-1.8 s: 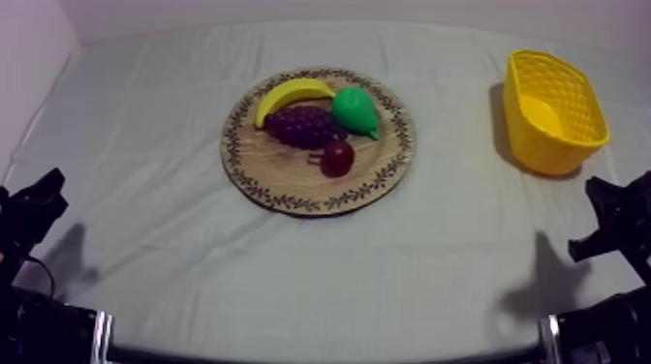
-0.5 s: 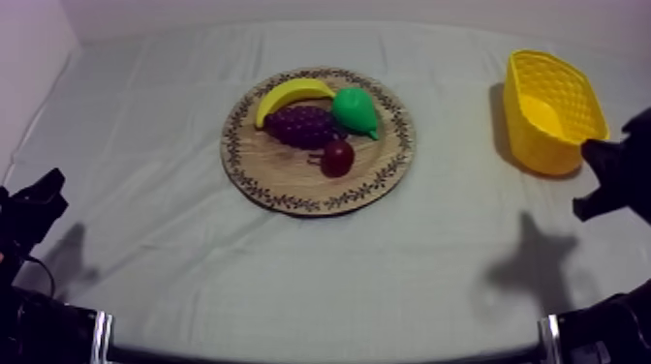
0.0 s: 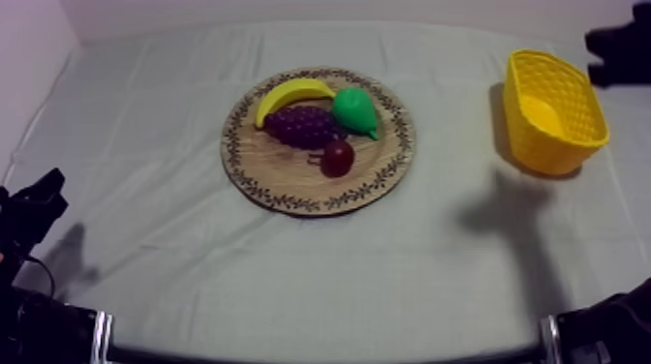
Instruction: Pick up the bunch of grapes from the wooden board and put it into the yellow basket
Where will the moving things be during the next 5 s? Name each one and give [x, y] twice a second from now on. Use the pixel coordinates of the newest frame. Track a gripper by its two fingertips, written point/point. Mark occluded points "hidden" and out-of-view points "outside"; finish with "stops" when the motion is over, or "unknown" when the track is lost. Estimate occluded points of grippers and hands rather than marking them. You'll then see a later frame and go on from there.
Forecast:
robot's right gripper: [592, 44]/[592, 44] outside outside outside outside outside outside [333, 46]/outside [322, 78]/[354, 9] [309, 120]/[337, 55] [297, 149]/[321, 90]

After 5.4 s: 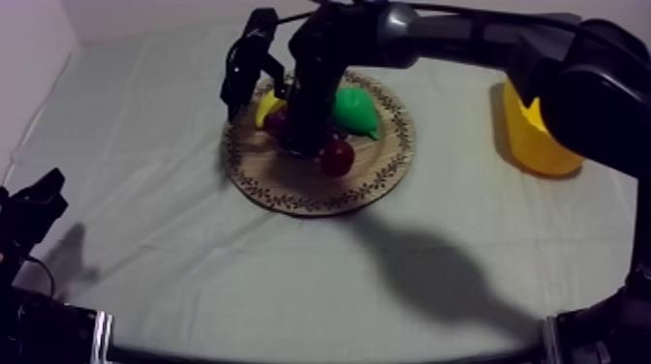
purple bunch of grapes: [304, 127] [304, 127] [304, 127] [308, 119] [336, 95] [437, 61] [531, 36] [556, 60] [574, 60] [574, 69] [569, 86]
robot's right gripper: [290, 155]/[314, 101] [287, 159]/[311, 107] [288, 152]/[308, 112] [294, 151]/[312, 115] [305, 118]/[327, 79] [389, 83]/[418, 44] [503, 42]/[543, 20] [522, 64]/[567, 55] [552, 46]/[595, 48] [546, 62]/[586, 66] [543, 80]/[581, 85]

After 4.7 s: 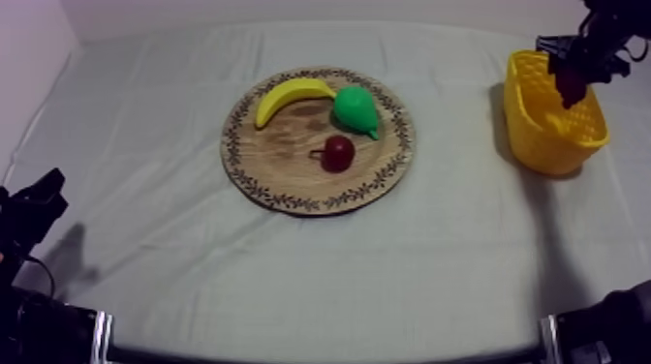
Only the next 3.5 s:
purple bunch of grapes: [571, 79] [569, 90] [548, 116] [544, 116] [542, 111] stops
robot's right gripper: [545, 71]/[584, 76] [543, 83]/[581, 87] [537, 84]/[591, 89] [544, 81]/[600, 86] [582, 92]/[614, 95] [601, 153]/[613, 153] [601, 187]/[604, 186] [601, 197]/[601, 196]

